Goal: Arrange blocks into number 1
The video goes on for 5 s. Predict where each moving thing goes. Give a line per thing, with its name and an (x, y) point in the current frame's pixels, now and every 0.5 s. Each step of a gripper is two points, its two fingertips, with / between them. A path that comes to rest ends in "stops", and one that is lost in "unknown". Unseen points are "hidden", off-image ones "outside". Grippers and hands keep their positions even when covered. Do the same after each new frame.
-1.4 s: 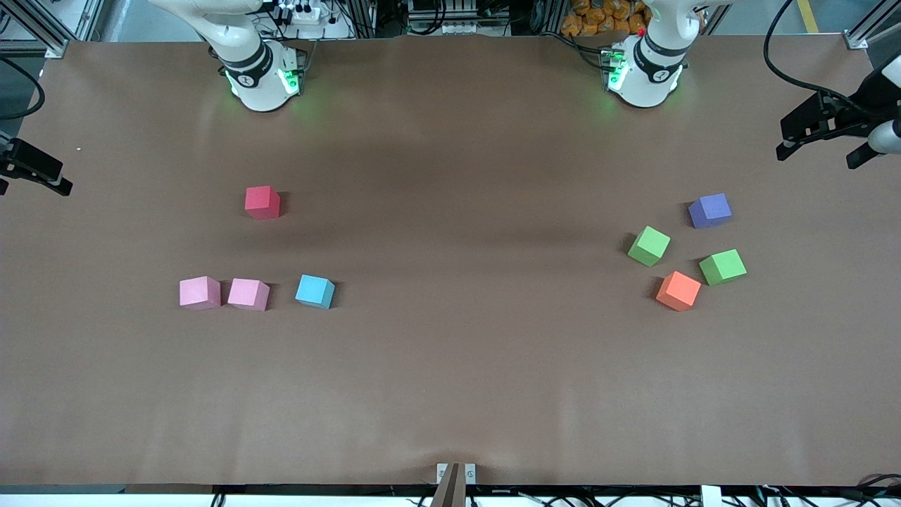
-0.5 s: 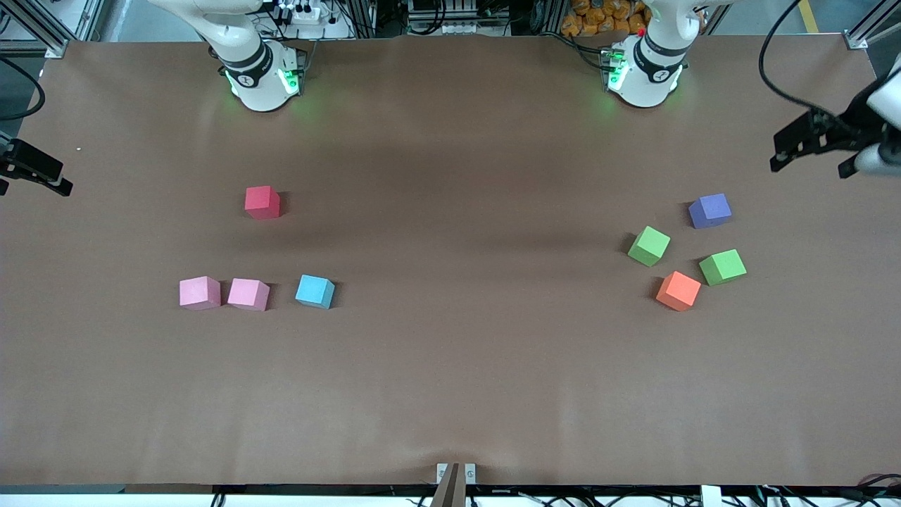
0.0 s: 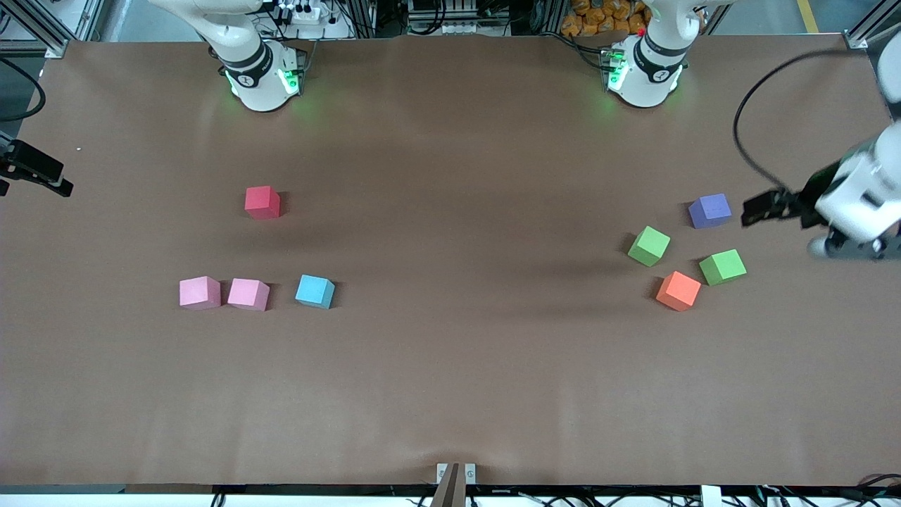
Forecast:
orange cube: (679, 290) (679, 290) (679, 290) (679, 290) (679, 290) (679, 290) (679, 290) (679, 290) (680, 288) (665, 290) (604, 282)
robot's left gripper: (745, 224)/(799, 224) (728, 269)/(774, 262) (718, 286)/(756, 272) (698, 292)/(728, 271) (677, 302)/(699, 273) (668, 302)/(688, 273) (667, 296)/(687, 267) (669, 302)/(687, 273) (670, 299)/(684, 279) (665, 302)/(679, 285) (592, 290)/(610, 276)
robot's right gripper: (10, 191)/(70, 192) (18, 196)/(77, 196) (24, 201)/(82, 201) (53, 223)/(110, 220) (81, 237)/(138, 231) (119, 258)/(175, 249) (173, 278)/(224, 275) (235, 279)/(280, 284) (259, 269)/(300, 281) (277, 270)/(317, 277) (273, 283)/(313, 286)

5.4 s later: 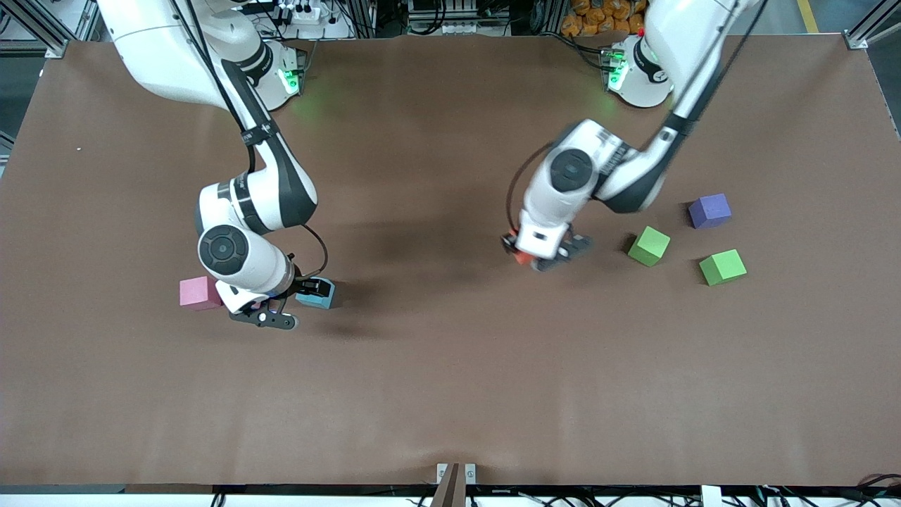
orange cube: (529, 249) (486, 203) (452, 167) (447, 159) (439, 157) stops
light blue cube: (315, 292) (315, 292) (315, 292) (315, 292) (315, 292) (315, 292) (314, 293) (316, 290) (320, 285) (351, 269) (392, 242)
robot's left gripper: (515, 251)/(536, 241) (451, 189)/(473, 182) (439, 170)/(461, 165) (437, 153)/(460, 149) (424, 157)/(446, 158) (425, 158)/(446, 159) (420, 159)/(452, 161) (423, 159)/(457, 158) (465, 205)/(501, 193) (571, 267)/(600, 242) (663, 283)/(694, 260)
robot's right gripper: (281, 286)/(320, 292) (286, 287)/(324, 293) (292, 292)/(329, 298) (294, 296)/(330, 302) (299, 295)/(332, 300) (301, 294)/(332, 298) (302, 296)/(328, 299) (301, 297)/(325, 299) (305, 288)/(331, 289) (339, 270)/(365, 271) (376, 250)/(402, 249)

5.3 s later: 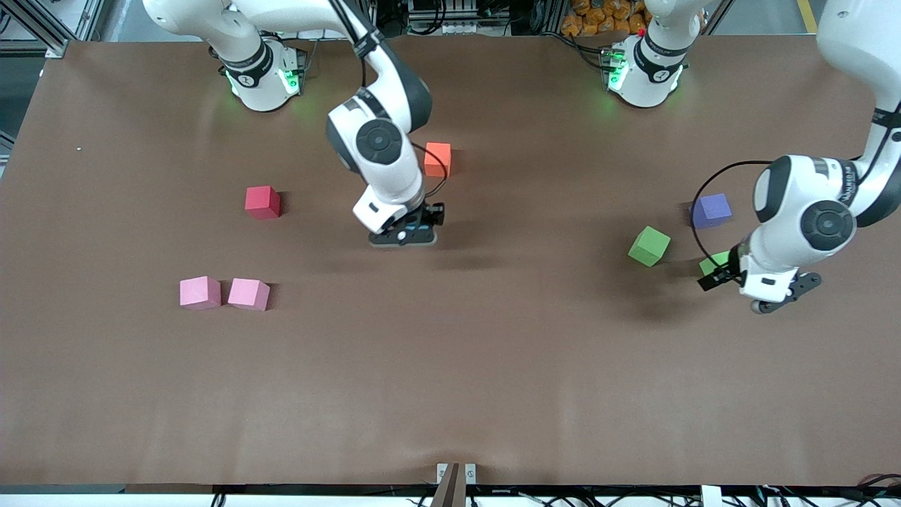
light blue cube: (420, 224) (428, 210) hidden hidden (435, 177) stops
green cube: (722, 266) (722, 266) (722, 266) (722, 266) (721, 266) (720, 267) (719, 268) (720, 268) (722, 273) (692, 280) (616, 268)
robot's left gripper: (706, 283)/(739, 263) (710, 286)/(742, 268) (709, 282)/(742, 267) (716, 282)/(749, 267) (718, 282)/(752, 266) (710, 275)/(747, 265) (701, 269)/(737, 262) (706, 269)/(730, 266) (714, 274)/(738, 271) (681, 281)/(706, 278) (601, 267)/(625, 262)
robot's right gripper: (404, 229)/(429, 228) (410, 212)/(435, 211) (427, 186)/(451, 185) (422, 185)/(445, 184) (423, 180)/(446, 179) (421, 181)/(444, 181) (424, 183)/(447, 183) (424, 182)/(447, 182) (424, 181)/(448, 181) (419, 180)/(454, 180) (402, 181)/(439, 181)

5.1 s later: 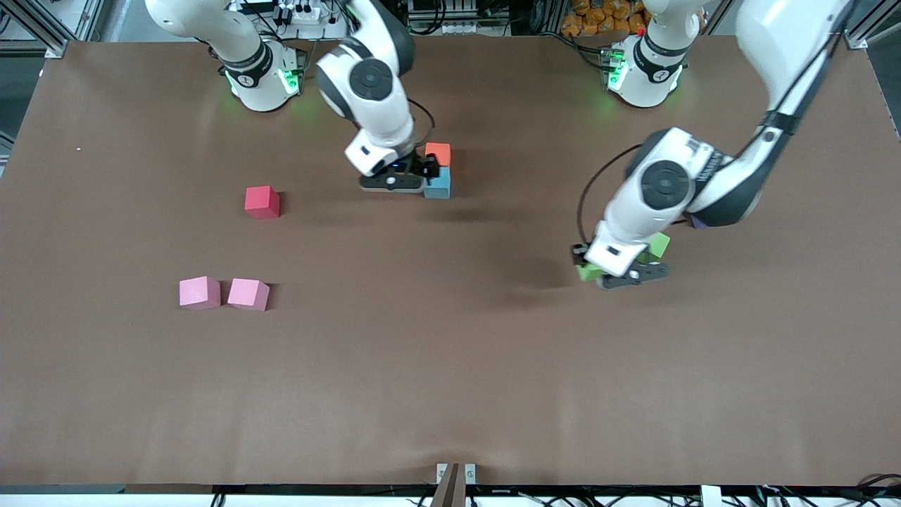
green cube: (597, 265) (517, 245) (464, 224) (442, 213) (437, 209) (435, 207) (435, 207) hidden (435, 207) stops
robot's left gripper: (580, 263)/(604, 258) (498, 243)/(522, 237) (444, 221)/(468, 219) (435, 216)/(457, 215) (426, 211)/(448, 210) (424, 207)/(446, 207) (414, 200)/(448, 200) (424, 217)/(461, 214) (501, 256)/(539, 243) (595, 277)/(628, 254) (651, 284)/(676, 256)
robot's right gripper: (387, 181)/(425, 182) (309, 204)/(352, 203) (230, 235)/(276, 234) (170, 254)/(220, 251) (184, 279)/(226, 279) (202, 286)/(242, 287) (209, 293)/(246, 295) (213, 296)/(250, 298) (223, 297)/(258, 299) (228, 296)/(263, 298) (234, 296)/(262, 298)

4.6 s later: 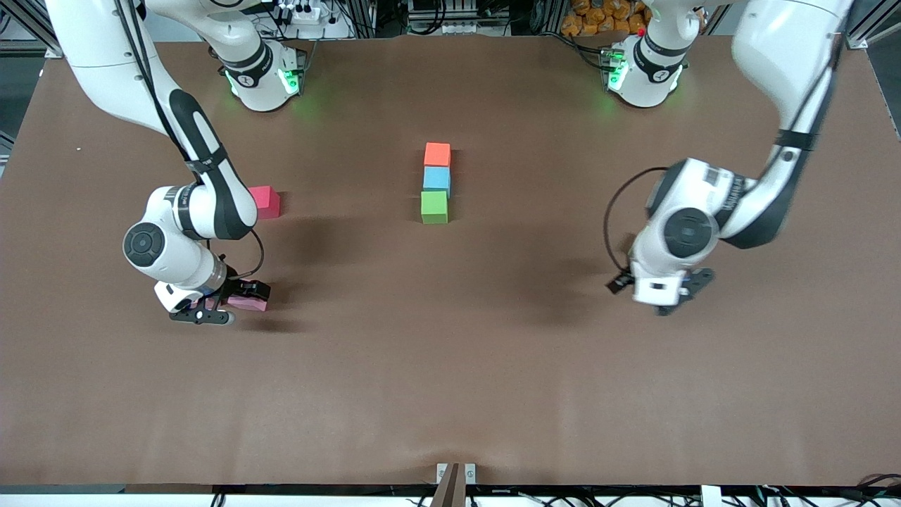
pink cube: (249, 294) (253, 296) (258, 299) (275, 296) (328, 283) (382, 264) (411, 255) (427, 246) (430, 241) (433, 237) (435, 233)
green cube: hidden hidden hidden (649, 245) (649, 245) (649, 245) (649, 245) (645, 248) (637, 255) (629, 261) (598, 273)
robot's left gripper: (618, 284)/(649, 259) (655, 278)/(679, 250) (651, 263)/(670, 233) (641, 258)/(657, 229) (636, 258)/(652, 229) (646, 259)/(660, 230) (643, 258)/(656, 232) (643, 256)/(653, 237) (635, 265)/(649, 249) (624, 267)/(640, 252) (595, 285)/(613, 271)
robot's right gripper: (230, 295)/(264, 298) (235, 296)/(260, 298) (234, 299)/(258, 300) (254, 300)/(281, 298) (313, 281)/(341, 281) (371, 260)/(398, 261) (395, 258)/(422, 258) (416, 244)/(441, 244) (420, 239)/(445, 239) stops

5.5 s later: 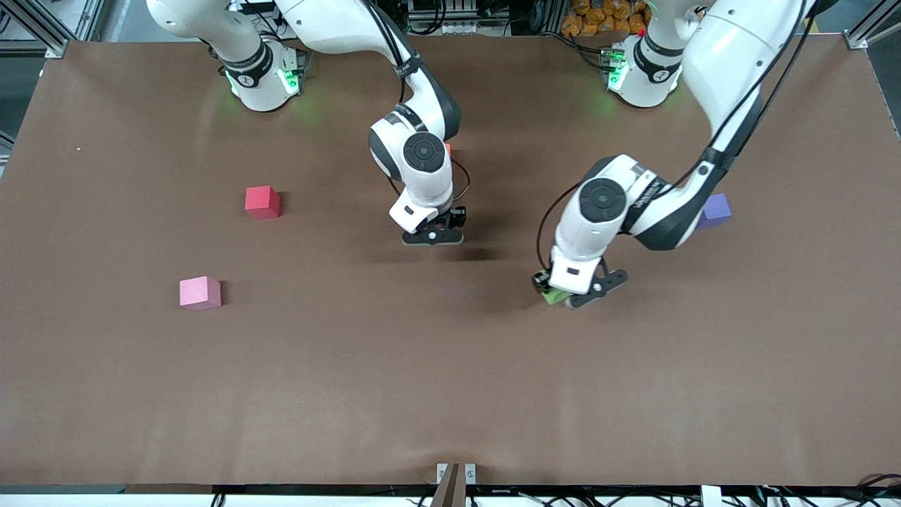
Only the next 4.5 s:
green cube: (558, 287) (550, 288) (536, 286) (500, 276) (469, 267) (452, 261) (443, 257) stops
robot's left gripper: (545, 290)/(566, 279) (529, 289)/(550, 279) (531, 291)/(553, 281) (502, 285)/(525, 279) (451, 271)/(476, 268) (435, 260)/(458, 256) (429, 258)/(452, 255) (424, 255)/(447, 252) (418, 254)/(453, 250) (421, 255)/(457, 251)
robot's right gripper: (424, 230)/(449, 229) (423, 230)/(450, 229) (415, 229)/(452, 228) (374, 229)/(413, 230) (288, 235)/(331, 234) (212, 241)/(259, 239) (154, 232)/(207, 228) (71, 227)/(130, 220) (58, 215)/(119, 207) (60, 214)/(120, 206)

